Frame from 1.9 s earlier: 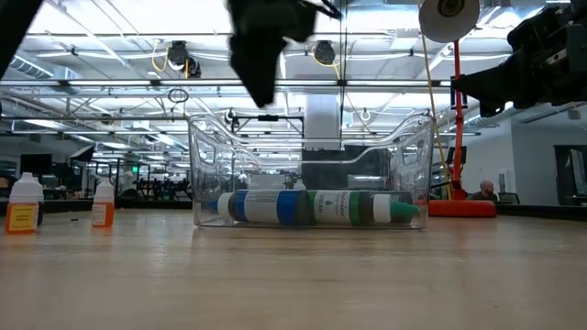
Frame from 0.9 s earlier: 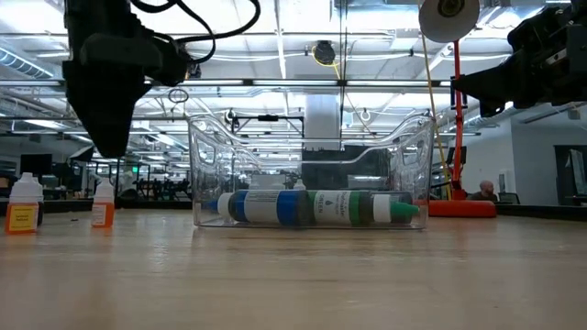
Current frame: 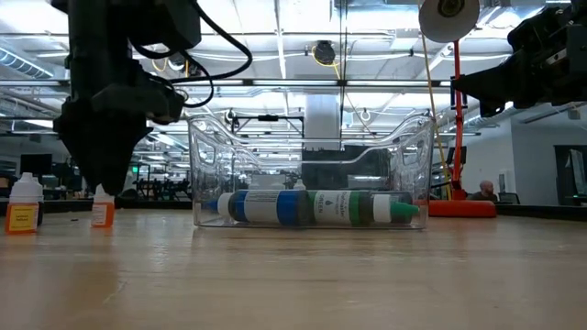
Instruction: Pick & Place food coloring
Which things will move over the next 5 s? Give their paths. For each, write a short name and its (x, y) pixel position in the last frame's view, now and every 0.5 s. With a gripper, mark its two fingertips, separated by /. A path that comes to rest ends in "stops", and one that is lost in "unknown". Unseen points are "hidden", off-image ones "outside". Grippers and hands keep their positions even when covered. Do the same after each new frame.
small orange food coloring bottle: (104, 203) (104, 203) (103, 203) (103, 203) (106, 202) (110, 202) (153, 192) (196, 182) (239, 172) (237, 181) (235, 190)
robot's left gripper: (102, 198)/(115, 198) (102, 199)/(113, 198) (108, 199)/(115, 197) (104, 199)/(111, 198) (104, 199)/(111, 198) (116, 195)/(118, 195) (189, 71)/(191, 68) (244, 110)/(246, 109) (241, 167)/(242, 167) (238, 183)/(240, 183) (240, 192)/(241, 192)

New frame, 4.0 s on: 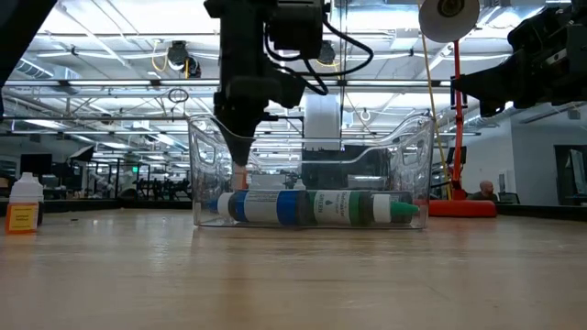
small orange food coloring bottle: (239, 172) (237, 181) (235, 190) (233, 197) (232, 198) stops
robot's left gripper: (241, 167)/(242, 167) (238, 183)/(240, 183) (240, 192)/(241, 192) (239, 192)/(243, 192) (256, 141)/(262, 137) (203, 71)/(197, 59) (110, 84)/(71, 65) (28, 93)/outside outside outside outside

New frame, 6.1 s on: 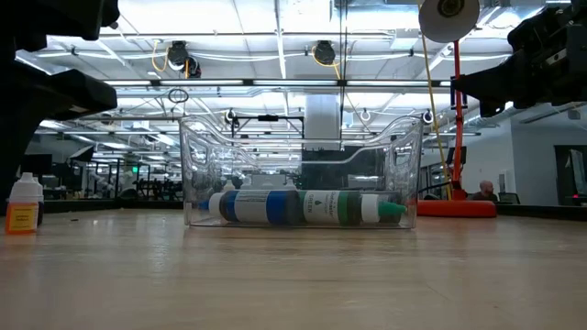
small dark blue food coloring bottle: hidden hidden hidden hidden hidden (13, 204) (280, 227) (482, 237) (506, 231) (513, 227) (516, 225)
robot's left gripper: outside outside outside outside outside outside (71, 158)/(69, 158) (28, 149)/(18, 146) outside outside outside

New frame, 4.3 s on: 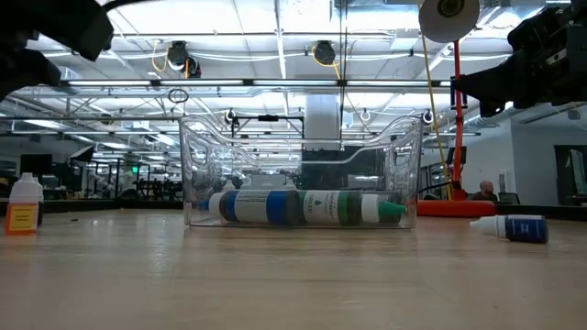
robot's left gripper: outside outside outside outside outside outside outside outside outside (41, 121)/(26, 116) (233, 74)/(231, 71)

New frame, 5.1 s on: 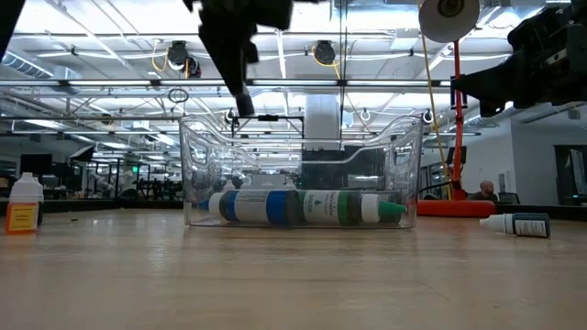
small black food coloring bottle: (242, 97) (239, 176) (238, 195) stops
robot's left gripper: (241, 99)/(239, 97) (234, 179)/(230, 179) (235, 189)/(232, 189) (239, 194)/(232, 194) (255, 156)/(249, 151) (246, 42)/(229, 22) (199, 8)/outside (174, 42)/(160, 30) (158, 61)/(147, 54) (147, 69)/(138, 63) (145, 71)/(137, 63)
robot's right gripper: (461, 91)/(461, 91) (461, 91)/(461, 91) (461, 91)/(461, 91) (461, 91)/(461, 91) (461, 90)/(461, 90) (461, 91)/(461, 91) (460, 74)/(460, 74) (465, 58)/(465, 58) (463, 84)/(463, 84) stops

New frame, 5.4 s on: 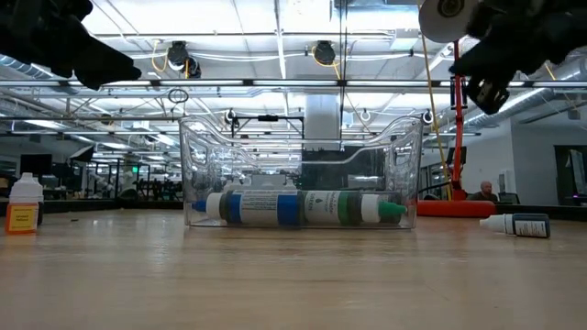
small dark blue food coloring bottle: (516, 225) (516, 225) (516, 225) (512, 225) (482, 223) (453, 222) (444, 221) (434, 221) (425, 220) (435, 222) (455, 225)
robot's right gripper: (455, 57)/(455, 57) (521, 124)/(521, 128) (536, 204)/(542, 209) (532, 201)/(535, 203) (550, 249)/(551, 249) (483, 229)/(476, 228) (478, 229)/(471, 227) (464, 225)/(451, 214) (450, 236)/(433, 223) (443, 233)/(425, 223) (472, 238)/(450, 232)

